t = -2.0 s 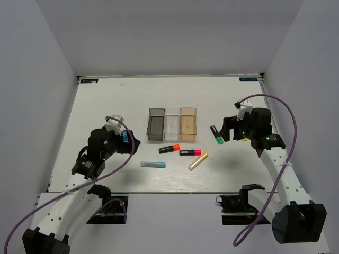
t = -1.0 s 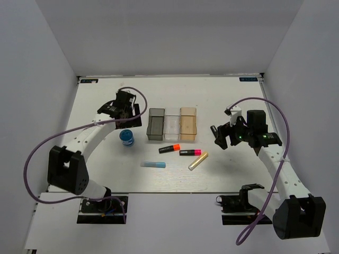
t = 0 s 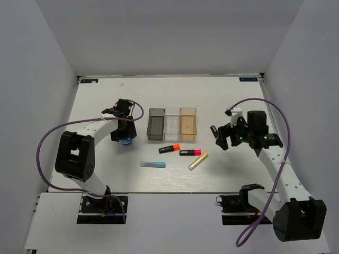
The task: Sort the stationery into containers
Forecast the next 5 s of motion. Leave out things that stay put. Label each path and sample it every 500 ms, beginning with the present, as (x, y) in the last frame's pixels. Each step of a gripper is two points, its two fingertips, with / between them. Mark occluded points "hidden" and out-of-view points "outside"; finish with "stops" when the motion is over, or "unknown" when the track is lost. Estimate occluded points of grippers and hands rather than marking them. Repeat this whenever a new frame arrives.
round blue jar: (126, 138) (140, 122) (153, 116) (155, 120) (156, 123) stops
robot's left gripper: (120, 140)/(132, 138) (132, 116)/(145, 115) (147, 117)/(159, 117) (149, 120)/(161, 121) (150, 122)/(162, 123) (149, 120)/(162, 121) (149, 123)/(161, 125) (149, 124)/(161, 125) (148, 122)/(161, 123) (143, 138)/(149, 139) (136, 161)/(146, 167)
robot's right gripper: (216, 142)/(229, 134) (222, 139)/(222, 139) (222, 139)/(222, 139) (222, 139)/(222, 139) (222, 140)/(223, 139) (221, 140)/(223, 139) (221, 140)/(223, 139) (221, 140)/(224, 139) (221, 140)/(224, 138) (219, 142)/(219, 142) (205, 155)/(207, 145)

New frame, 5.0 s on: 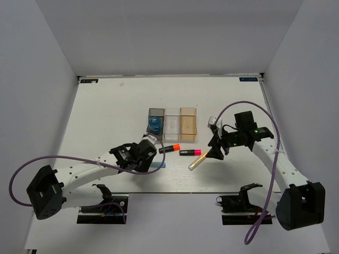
light blue tube: (153, 165) (153, 165) (153, 165) (153, 164) (166, 136) (170, 119) hidden (177, 124) stops
robot's left gripper: (135, 162)/(145, 167) (151, 155)/(157, 165) (154, 159)/(157, 165) (156, 161)/(156, 162) (168, 132)/(169, 133) (175, 108)/(177, 109) (169, 121)/(170, 122) (171, 119)/(172, 119) (139, 141)/(150, 145) (124, 156)/(136, 160) (123, 157)/(136, 161)
robot's right gripper: (205, 155)/(208, 146) (205, 159)/(206, 148) (205, 158)/(206, 147) (206, 158)/(207, 147) (208, 156)/(210, 146) (210, 150)/(210, 149) (210, 151)/(214, 142) (210, 164)/(208, 153) (210, 162)/(205, 154) (207, 158)/(202, 151) (206, 159)/(204, 156)

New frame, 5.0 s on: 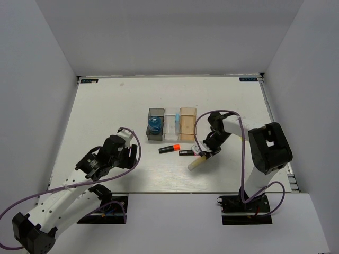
pale yellow tube: (198, 162) (190, 142) (177, 112) (171, 115) (171, 120) (167, 126) hidden hidden hidden hidden hidden
robot's left gripper: (123, 157)/(136, 161) (130, 159)/(141, 163) (130, 160)/(141, 164) (130, 160)/(141, 164) (130, 160)/(142, 164) (147, 162)/(148, 163) (162, 146)/(168, 155) (168, 145)/(173, 153) (167, 146)/(172, 153) (169, 148)/(171, 151) (169, 148)/(172, 151)
robot's right gripper: (206, 158)/(204, 156) (199, 146)/(198, 143) (180, 117)/(183, 116) (173, 122)/(176, 121) (170, 123)/(178, 122) (173, 127)/(173, 127) (199, 147)/(199, 146) (202, 148)/(202, 146) (202, 148)/(202, 146) (202, 153)/(203, 143) (202, 153)/(204, 141)

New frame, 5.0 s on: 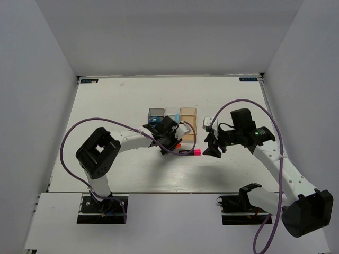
orange-capped black highlighter: (171, 149) (171, 148) (174, 130) (182, 114) (189, 116) (188, 124) stops
green-capped black highlighter: hidden hidden hidden hidden (217, 135) (217, 135) (217, 135) (218, 134) (218, 134) (203, 114) (191, 115)
robot's left gripper: (169, 148)/(172, 151) (169, 148)/(172, 151) (167, 145)/(170, 148) (186, 110)/(190, 111) (187, 118)/(191, 117) (183, 120)/(193, 119) (172, 133)/(183, 139) (153, 157)/(163, 166) (151, 159)/(160, 168) (153, 161)/(162, 169) (160, 159)/(168, 169)
robot's right gripper: (202, 153)/(204, 141) (203, 153)/(204, 141) (205, 145)/(206, 144) (212, 140)/(212, 140) (215, 136)/(226, 130) (213, 138)/(225, 130) (214, 137)/(223, 133) (215, 135)/(222, 132) (217, 134)/(221, 133) (199, 114)/(202, 114) (185, 115)/(188, 116)

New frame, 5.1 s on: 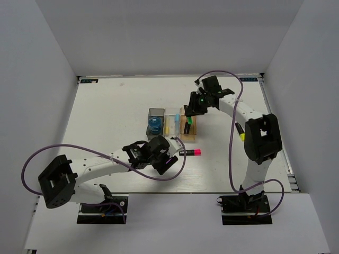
green-capped black highlighter: (188, 115) (186, 122) (185, 124) stops
pink-capped black highlighter: (190, 152) (190, 152) (190, 152) (190, 152) (190, 153) (189, 149) (190, 116) (185, 111) (186, 117) (189, 125) (189, 125)
robot's left gripper: (161, 157)/(168, 167) (169, 150)/(176, 162) (184, 146)/(189, 160) (185, 146)/(189, 159) (186, 147)/(190, 157) (184, 156)/(186, 160) (188, 106)/(192, 108) (182, 115)/(186, 115) (184, 118)/(188, 118) (183, 120)/(194, 120) (178, 123)/(190, 126)
robot's right gripper: (186, 114)/(189, 114) (185, 117)/(191, 117) (210, 127)/(214, 124) (212, 144)/(219, 136) (213, 143)/(220, 135) (215, 142)/(227, 132) (226, 136)/(229, 135) (229, 134)/(237, 132) (236, 133)/(239, 132) (234, 133)/(244, 132) (236, 133)/(246, 131)

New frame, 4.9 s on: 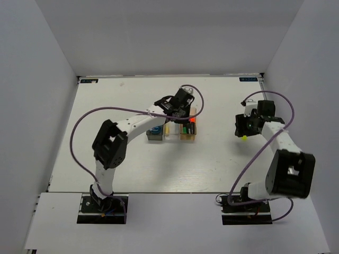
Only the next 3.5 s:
yellow-capped black highlighter: (241, 132) (241, 132) (240, 132) (224, 128) (191, 114) (188, 118) (191, 122) (192, 124)
robot's left gripper: (187, 122)/(188, 122) (132, 143)/(147, 149) (123, 150)/(139, 154) stops
robot's right gripper: (236, 134)/(246, 132) (238, 130)/(248, 128) (241, 129)/(244, 128) (222, 128)/(225, 127) (188, 112)/(191, 112) (184, 114)/(187, 114) (181, 119)/(194, 117) (198, 117)/(213, 110)

